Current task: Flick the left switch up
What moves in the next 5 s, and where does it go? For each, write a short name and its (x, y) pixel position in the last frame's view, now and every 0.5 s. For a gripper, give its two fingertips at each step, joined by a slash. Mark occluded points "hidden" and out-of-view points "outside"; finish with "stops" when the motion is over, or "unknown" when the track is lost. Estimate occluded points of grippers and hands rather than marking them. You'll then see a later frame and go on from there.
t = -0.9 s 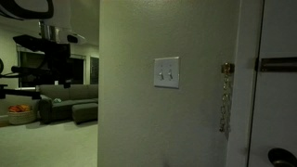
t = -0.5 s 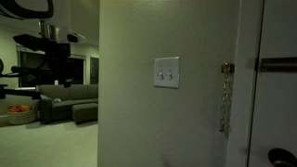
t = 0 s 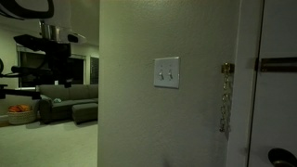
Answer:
gripper: (68, 87)/(58, 80) (83, 87)/(72, 83) (106, 83)/(94, 82) (114, 78)/(102, 79) (114, 78)/(102, 79) (124, 77)/(111, 78) (142, 77)/(129, 78) (155, 72)/(141, 74) (156, 77)/(147, 78) (160, 75)/(151, 76) (161, 75)/(158, 75)

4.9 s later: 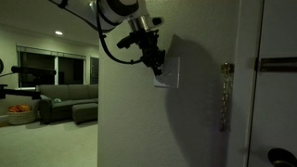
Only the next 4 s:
gripper: (161, 75)/(157, 75) (164, 75)/(157, 76) (161, 77)/(159, 77) (161, 76)/(159, 77) (160, 72)/(159, 72) (160, 72)/(158, 72) (148, 63)/(139, 64) (138, 79)/(124, 78) (129, 98)/(116, 95)

